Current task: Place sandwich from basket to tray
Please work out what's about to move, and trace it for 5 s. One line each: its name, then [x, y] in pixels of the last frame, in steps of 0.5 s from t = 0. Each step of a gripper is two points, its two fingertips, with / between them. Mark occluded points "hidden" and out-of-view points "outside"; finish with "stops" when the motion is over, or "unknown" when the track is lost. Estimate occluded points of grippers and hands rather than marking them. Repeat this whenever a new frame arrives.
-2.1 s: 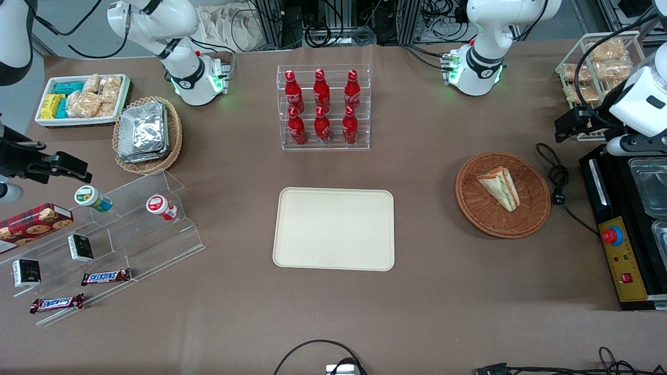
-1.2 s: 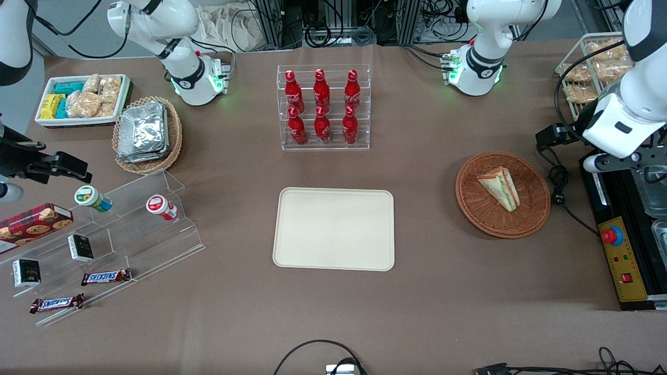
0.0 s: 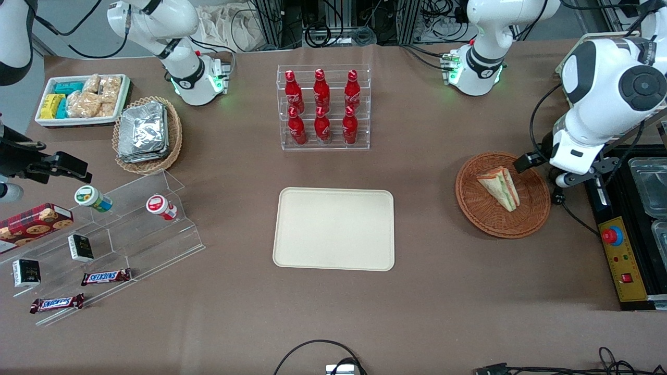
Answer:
triangular sandwich: [501, 187] [501, 187] [501, 187] [501, 187] [501, 187] [501, 188] [502, 189] [506, 190] [502, 195] [476, 200] [446, 210]
gripper: [519, 170]/[549, 158] [511, 177]/[537, 164] [499, 181]/[522, 167] [493, 186]/[514, 173] [487, 189]/[508, 176] [487, 188]/[505, 177] [492, 185]/[498, 182] [502, 181]/[510, 180] [501, 182]/[509, 184] [474, 187]/[482, 189] [436, 193]/[445, 195]

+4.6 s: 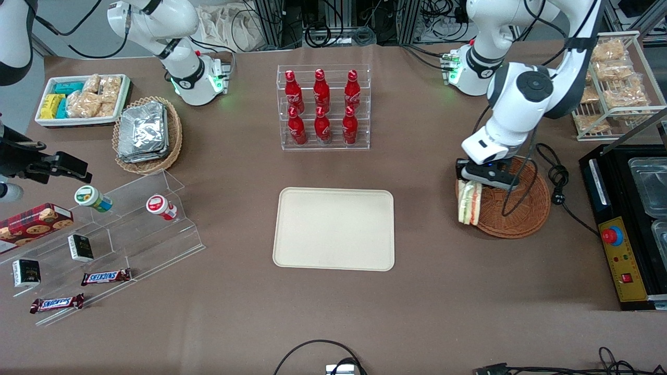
triangular sandwich: [469, 201] [438, 213] [407, 224] [393, 227] [382, 229] [373, 230] [371, 228] [371, 227] hidden hidden [371, 227]
gripper: [466, 188]/[474, 190] [431, 196]/[439, 198] [403, 209]/[412, 211] [384, 213]/[393, 215] [371, 217]/[379, 219] [369, 219]/[378, 221] [365, 217]/[381, 220] [359, 220]/[387, 224] [373, 236]/[405, 236] [436, 242]/[471, 233] [478, 242]/[515, 230]

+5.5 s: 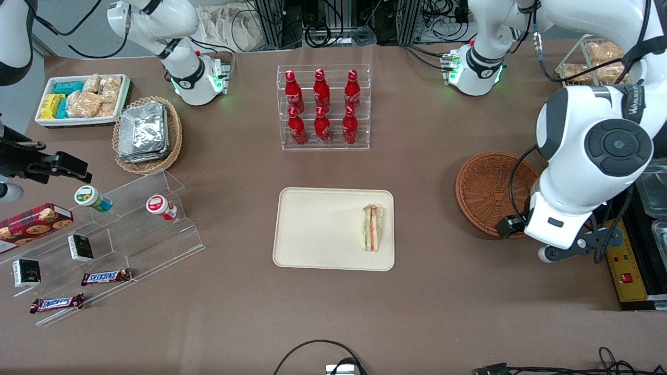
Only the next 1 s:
gripper: [507, 234]/[546, 221] [544, 223]/[583, 209] [560, 204]/[601, 193]

